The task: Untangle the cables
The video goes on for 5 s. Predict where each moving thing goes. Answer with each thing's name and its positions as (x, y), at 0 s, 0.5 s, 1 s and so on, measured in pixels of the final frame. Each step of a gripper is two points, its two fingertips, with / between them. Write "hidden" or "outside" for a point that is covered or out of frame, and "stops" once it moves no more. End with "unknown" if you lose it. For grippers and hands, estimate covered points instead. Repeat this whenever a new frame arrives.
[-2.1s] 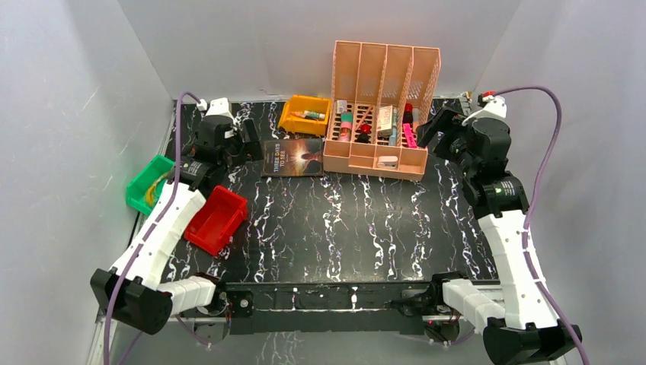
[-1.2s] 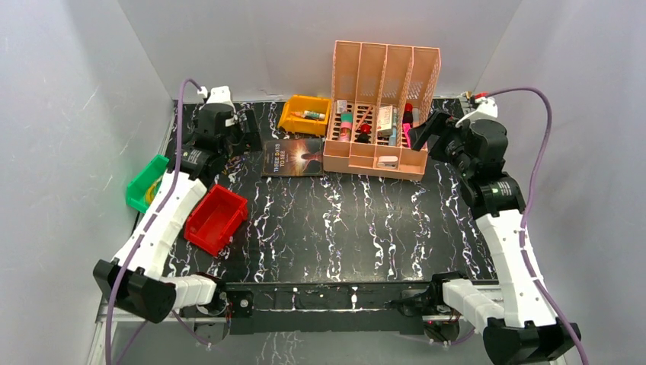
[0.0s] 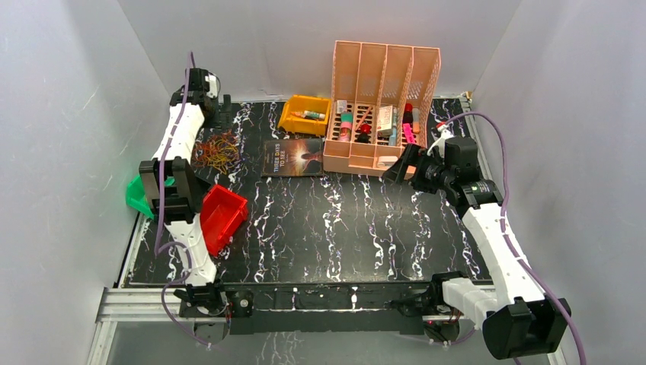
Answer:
tangled bundle of coloured cables: (217, 153) (217, 153) (217, 153) (217, 153) (219, 153) (227, 152) (241, 146) (260, 145) (298, 172) (328, 203) (328, 217)
orange cable: (219, 150) (219, 150) (219, 150) (219, 150) (221, 150) (230, 149) (244, 142) (263, 140) (303, 166) (333, 197) (331, 209)
robot's left gripper: (195, 129)/(224, 128) (197, 146)/(224, 145) (202, 153)/(227, 151) (211, 160)/(235, 156) (219, 160)/(234, 157) (236, 160)/(238, 159) (248, 150)/(251, 150) (272, 153)/(274, 153) (310, 182)/(312, 184) (326, 212)/(328, 214) (316, 208)/(333, 217)
robot's right gripper: (384, 174)/(407, 180) (384, 176)/(407, 182) (385, 177)/(407, 183) (384, 178)/(407, 184) (384, 179)/(407, 185) (384, 179)/(406, 186) (386, 180)/(409, 188) (394, 176)/(418, 185) (394, 178)/(417, 186) (391, 180)/(414, 187) (396, 182)/(419, 192)

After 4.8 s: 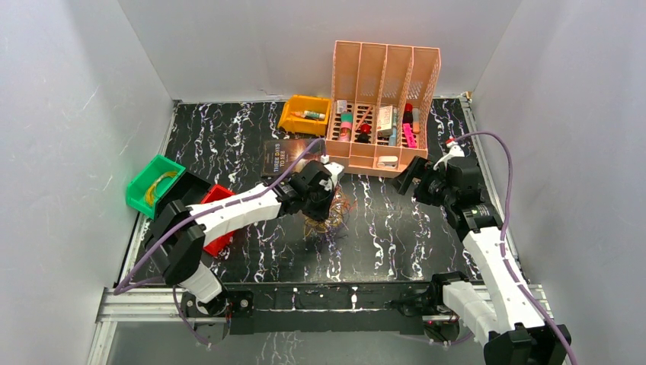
orange cable: (331, 207) (331, 212) (328, 207) (327, 205) (327, 205) (327, 206) (327, 207) (327, 207) (326, 206) (325, 200) (326, 194)
robot's left gripper: (326, 216)/(328, 217) (312, 204)/(334, 214) (295, 182)/(324, 186) (275, 174)/(302, 170) (275, 179)/(300, 178) (294, 188)/(314, 191) (304, 195)/(317, 198) (308, 197)/(316, 199) (311, 197)/(312, 197) (316, 181)/(317, 181) (318, 166)/(319, 166)
robot's right gripper: (391, 181)/(414, 189) (397, 185)/(420, 195) (392, 187)/(416, 195) (371, 187)/(394, 186) (349, 194)/(373, 190) (375, 179)/(403, 183) (369, 184)/(396, 187) (368, 186)/(395, 188) (367, 187)/(393, 189) (366, 189)/(393, 191) (353, 188)/(375, 183)

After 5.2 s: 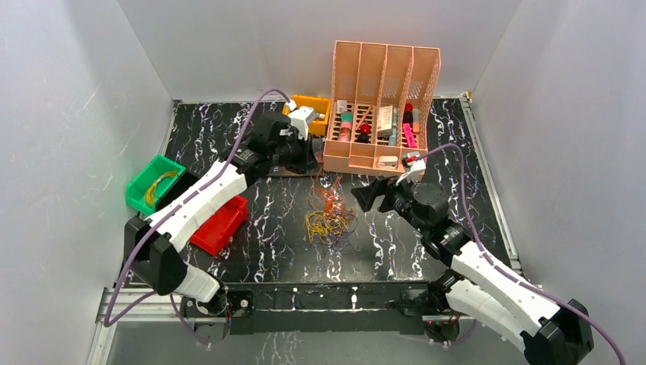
orange cable: (326, 192) (325, 186) (324, 186) (319, 176) (314, 156) (314, 144) (312, 143) (314, 140) (317, 139) (317, 146) (332, 166)
robot's left gripper: (318, 166)/(319, 166) (320, 153)/(321, 153) (322, 154)/(323, 155) (321, 136)/(322, 136) (311, 101)/(312, 101) (307, 84)/(308, 85) (308, 82)/(309, 83) (307, 82)/(308, 82) (307, 81)/(308, 82) (301, 91)/(304, 91) (270, 136)/(299, 141)
robot's right gripper: (352, 188)/(375, 183) (329, 191)/(345, 174) (313, 182)/(326, 166) (311, 181)/(318, 174) (321, 212)/(327, 207) (335, 223)/(342, 216) (337, 199)/(353, 183) (327, 169)/(344, 150) (320, 152)/(331, 141) (333, 144)/(333, 144) (353, 142)/(353, 142)

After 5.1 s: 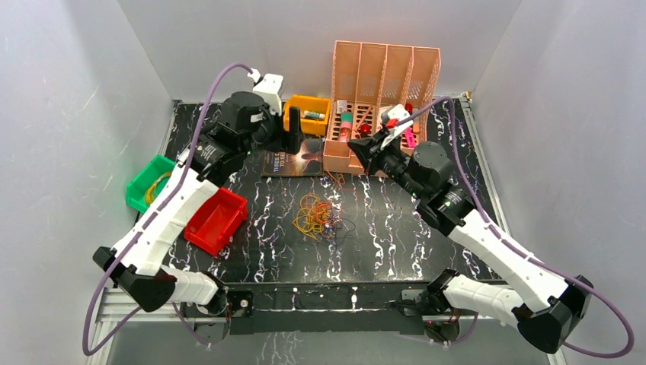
orange cable: (334, 168) (356, 178) (360, 182) (362, 186) (360, 186) (363, 184) (353, 174) (315, 160) (278, 152) (230, 139) (218, 163)
red bin: (216, 220) (216, 220) (218, 220) (230, 215) (258, 188) (263, 182) stops
black bin: (185, 202) (185, 202) (186, 202) (195, 201) (219, 193) (224, 189) stops
green bin: (154, 186) (154, 186) (155, 186) (161, 189) (179, 196) (185, 195) stops
coiled yellow cable: (159, 188) (159, 188) (160, 188) (167, 190) hidden hidden hidden hidden hidden (189, 194) (189, 194)
robot's left gripper: (278, 129)/(303, 135) (234, 202)/(269, 201) (234, 214)/(266, 215) (241, 207)/(271, 207) (266, 190)/(293, 191) (277, 169)/(303, 171) (257, 169)/(285, 171) (228, 180)/(260, 177) (203, 186)/(236, 178) (179, 198)/(213, 185) (161, 205)/(196, 189)
robot's right gripper: (349, 141)/(349, 141) (364, 149)/(364, 149) (368, 152)/(368, 152) (370, 155)/(370, 155) (367, 163)/(367, 163) (371, 167)/(371, 167) (371, 157)/(371, 157) (341, 139)/(341, 139) (297, 122)/(297, 122) (243, 114)/(243, 114) (210, 148)/(210, 148)

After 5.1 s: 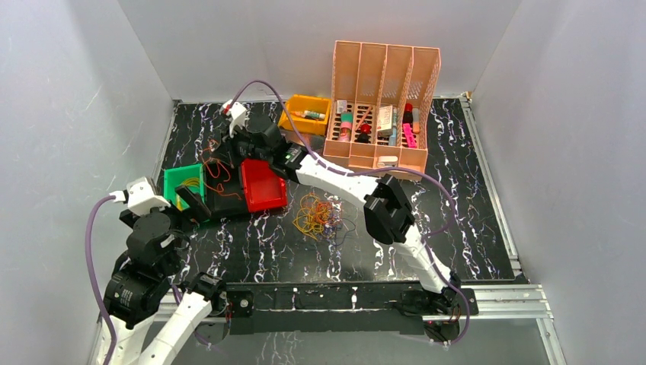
orange cable: (216, 168) (222, 178) (224, 185) (227, 189) (229, 191) (229, 191) hidden (227, 191) stops
robot's left gripper: (162, 207)/(197, 192) (167, 207)/(202, 192) (176, 205)/(210, 191) (185, 205)/(218, 191) (199, 208)/(229, 194) (223, 212)/(250, 200) (220, 207)/(243, 194) (226, 207)/(242, 197) (223, 203)/(236, 193) (218, 201)/(232, 192) (219, 199)/(229, 193)
robot's right gripper: (212, 154)/(212, 154) (220, 164)/(220, 164) (224, 175)/(224, 175) (222, 179)/(229, 173) (255, 168)/(265, 159) (302, 191)/(313, 184) (317, 207)/(326, 202) (318, 209)/(324, 205) (317, 212)/(323, 208) stops

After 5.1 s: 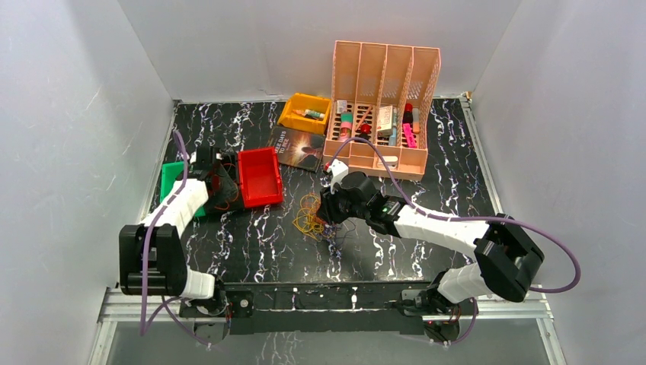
orange cable: (225, 189) (224, 182) (224, 179) (224, 178) (222, 179) (221, 182) (220, 185) (221, 188) (221, 185) (221, 176) (221, 174)
robot's left gripper: (219, 201)/(230, 194) (223, 187)/(224, 186) (220, 179)/(221, 179) (220, 177)/(221, 176) (216, 181)/(224, 176) (211, 178)/(223, 171) (211, 179)/(223, 171) (210, 175)/(226, 168) (252, 179)/(270, 176) (285, 184)/(303, 185) (302, 194)/(318, 198)
robot's right gripper: (316, 214)/(322, 210) (317, 215)/(323, 212) (317, 215)/(323, 211) (318, 217)/(324, 213) (318, 217)/(324, 214) (317, 218)/(323, 215) (317, 219)/(323, 215) (323, 204)/(331, 200) (348, 188)/(357, 186) (364, 184)/(375, 183) (362, 188)/(373, 187)

